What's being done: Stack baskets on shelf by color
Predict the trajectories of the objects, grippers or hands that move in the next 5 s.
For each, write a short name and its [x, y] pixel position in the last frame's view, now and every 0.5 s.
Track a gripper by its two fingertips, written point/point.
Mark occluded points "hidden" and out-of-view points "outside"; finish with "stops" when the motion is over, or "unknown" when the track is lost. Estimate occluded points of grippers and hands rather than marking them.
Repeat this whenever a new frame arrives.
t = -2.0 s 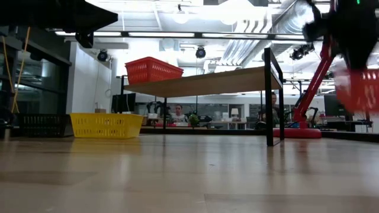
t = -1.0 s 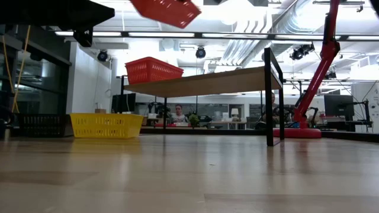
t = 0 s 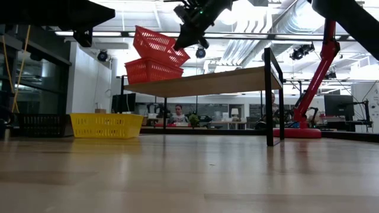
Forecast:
red plastic basket: [160, 48] [159, 48] [157, 59] [156, 67] [156, 67] [156, 67] [156, 67] [154, 66] stops
robot's left gripper: [114, 13]/[114, 13] [114, 13]/[114, 13] [114, 13]/[114, 13] [115, 14]/[115, 14] [114, 18]/[114, 18] [115, 20]/[115, 20] [116, 19]/[116, 19] [117, 21]/[117, 21] [118, 29]/[118, 29] stops
robot's right gripper: [175, 48]/[175, 48] [174, 49]/[174, 49] [172, 47]/[175, 50] [177, 38]/[181, 43] [169, 41]/[169, 41] [181, 31]/[181, 31] [179, 43]/[179, 43] [178, 50]/[178, 50] [183, 53]/[183, 53] [185, 69]/[185, 69] [182, 67]/[182, 67]

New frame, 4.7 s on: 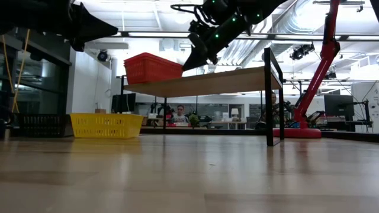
robot's right gripper: [183, 68]/[183, 68] [180, 68]/[180, 68] [185, 70]/[185, 70] [231, 40]/[231, 40] [338, 1]/[338, 1] outside outside outside outside outside outside

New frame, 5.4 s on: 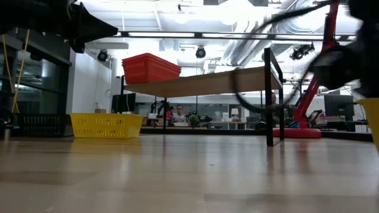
yellow plastic basket: [378, 131] [377, 128] [375, 128] [375, 128] [375, 128] [375, 128] [375, 128] [373, 114] hidden [192, 37] [189, 59]
robot's right gripper: outside [357, 110]/[357, 110] outside outside/[373, 108] outside/[376, 121] outside/[375, 124] outside outside outside [215, 37]/[215, 37] [209, 61]/[209, 61]

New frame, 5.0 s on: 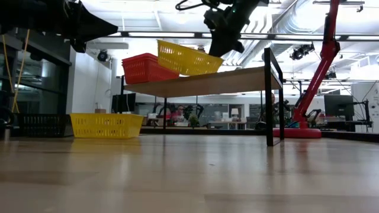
yellow plastic basket: [189, 59] [187, 64] [187, 63] [187, 63] [181, 65] stops
robot's right gripper: [209, 61]/[209, 61] [203, 59]/[205, 60] [205, 44]/[207, 47] [212, 51]/[212, 52] [197, 62]/[197, 62] [198, 65]/[198, 65] [215, 61]/[215, 61] [226, 32]/[226, 32] [252, 42]/[252, 42] outside [250, 16]/[250, 16]

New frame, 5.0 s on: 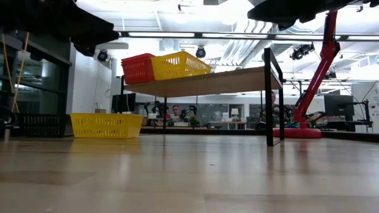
yellow plastic basket: [107, 125] [107, 125] [106, 125] [115, 102] [136, 42] [154, 10] [166, 22] [179, 33] [184, 40] [183, 44] [183, 48]
robot's left gripper: [119, 34]/[113, 28] [104, 95]/[106, 97] [102, 117]/[103, 125] [101, 127]/[100, 131] [119, 71]/[119, 71] outside [193, 11]/[193, 11] [193, 25]/[193, 25] [199, 33]/[199, 33] [199, 36]/[203, 36] [193, 25]/[202, 25]

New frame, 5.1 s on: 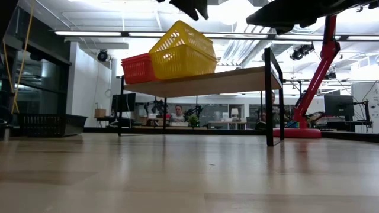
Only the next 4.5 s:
yellow plastic basket: [182, 49] [182, 49] [182, 49] [182, 49] [180, 51] [178, 51] [178, 59] stops
robot's left gripper: [197, 18]/[205, 18] [174, 6]/[175, 6] [140, 22]/[140, 22] [133, 39]/[133, 39] [151, 52]/[151, 52] [159, 67]/[159, 67] [159, 66]/[159, 66] [160, 65]/[160, 65] [153, 50]/[153, 50] outside
robot's right gripper: [250, 21]/[250, 21] [246, 12]/[246, 12] [223, 17]/[223, 17] [199, 42]/[199, 42] [198, 49]/[198, 49] [192, 24]/[192, 24] [188, 40]/[188, 40] [189, 33]/[189, 33] [223, 13]/[223, 13] [269, 0]/[269, 0]

